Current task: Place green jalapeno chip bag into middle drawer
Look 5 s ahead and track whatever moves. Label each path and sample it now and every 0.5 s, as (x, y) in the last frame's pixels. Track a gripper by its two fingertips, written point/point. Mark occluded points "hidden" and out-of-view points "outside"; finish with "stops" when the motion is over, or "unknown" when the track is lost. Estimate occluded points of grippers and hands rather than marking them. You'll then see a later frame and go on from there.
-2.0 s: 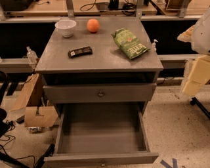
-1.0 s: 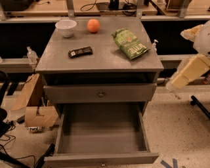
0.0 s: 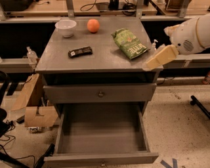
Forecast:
green jalapeno chip bag: (130, 44) (130, 44) (130, 44) (130, 44) (129, 44) (129, 44) (124, 46) stops
robot gripper with yellow fingers: (144, 68)/(165, 30) (138, 59)/(159, 27) (130, 45)/(152, 19) (125, 41)/(145, 21) (120, 43)/(138, 26) (116, 47)/(130, 33) (115, 49)/(122, 40) (117, 47)/(120, 42) stops

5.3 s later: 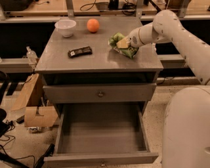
green jalapeno chip bag: (124, 45) (124, 45) (124, 45) (124, 45) (124, 45) (124, 45) (123, 46) (123, 46) (123, 47) (119, 46) (110, 43)
robot gripper with yellow fingers: (116, 46)/(120, 41) (116, 46)/(120, 41) (116, 46)/(120, 41) (116, 46)/(120, 41) (116, 46)/(120, 41) (116, 46)/(120, 41) (115, 47)/(119, 41) (110, 50)/(121, 38) (111, 50)/(119, 41) (110, 46)/(114, 40) (102, 42)/(105, 37)

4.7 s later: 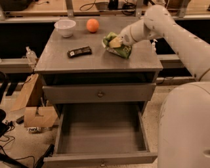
green jalapeno chip bag: (117, 45) (107, 41) (107, 45) (113, 54) (122, 60) (130, 67) (131, 85) (134, 97) (137, 110) (136, 111) (126, 116)
robot gripper with yellow fingers: (109, 45)/(113, 40) (99, 40)/(102, 35) (98, 43)/(102, 38) (104, 50)/(108, 45) (113, 57)/(117, 51) (121, 63)/(125, 57) (122, 81)/(126, 75) (127, 95)/(130, 88) (131, 109)/(134, 101) (130, 110)/(133, 102) (121, 116)/(123, 108)

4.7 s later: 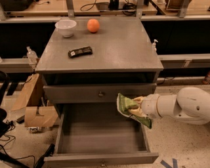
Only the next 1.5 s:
green jalapeno chip bag: (134, 111) (122, 119) (116, 123) (113, 125)
robot gripper with yellow fingers: (128, 110)/(131, 102) (117, 119)/(119, 111) (111, 123)/(113, 115) (108, 126)/(111, 118)

